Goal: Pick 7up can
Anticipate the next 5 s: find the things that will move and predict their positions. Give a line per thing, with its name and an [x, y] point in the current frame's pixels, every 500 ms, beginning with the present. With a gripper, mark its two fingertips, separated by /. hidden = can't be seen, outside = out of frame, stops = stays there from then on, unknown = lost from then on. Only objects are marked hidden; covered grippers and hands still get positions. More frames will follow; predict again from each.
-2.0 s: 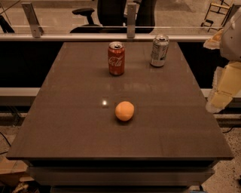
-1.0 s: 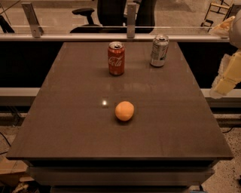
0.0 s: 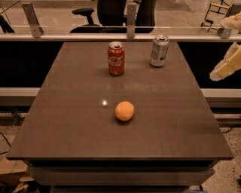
robot gripper: [213, 77]/[222, 23] [210, 68]/[224, 21] [206, 60]/[223, 21] [197, 59]/[219, 27] [186, 62]/[211, 34] [179, 64]/[206, 40] [175, 66]/[203, 43] [170, 61]/[197, 41] [165, 56]/[190, 38] [163, 55]/[188, 38] [161, 54]/[185, 37]

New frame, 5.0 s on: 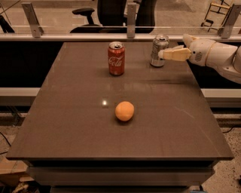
silver 7up can: [159, 51] [159, 51] [159, 51] [159, 51] [158, 51] [157, 51] [158, 51] [160, 50] [163, 47] [167, 42] [171, 35]
robot gripper: [161, 54]/[185, 37] [156, 53]/[179, 35] [151, 53]/[172, 34] [148, 53]/[167, 36] [147, 50]/[162, 37] [147, 47]/[156, 38] [149, 46]/[156, 38] [152, 44]/[159, 37] [154, 42]/[162, 34] [158, 37]/[165, 29] [162, 30]/[169, 21]

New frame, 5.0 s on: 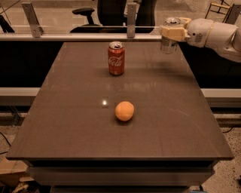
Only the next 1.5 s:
silver 7up can: [171, 35] [175, 28] [178, 20] [178, 18]
robot gripper: [162, 30]/[169, 21] [165, 22]/[173, 13] [168, 13]/[177, 3] [168, 11]/[176, 2]

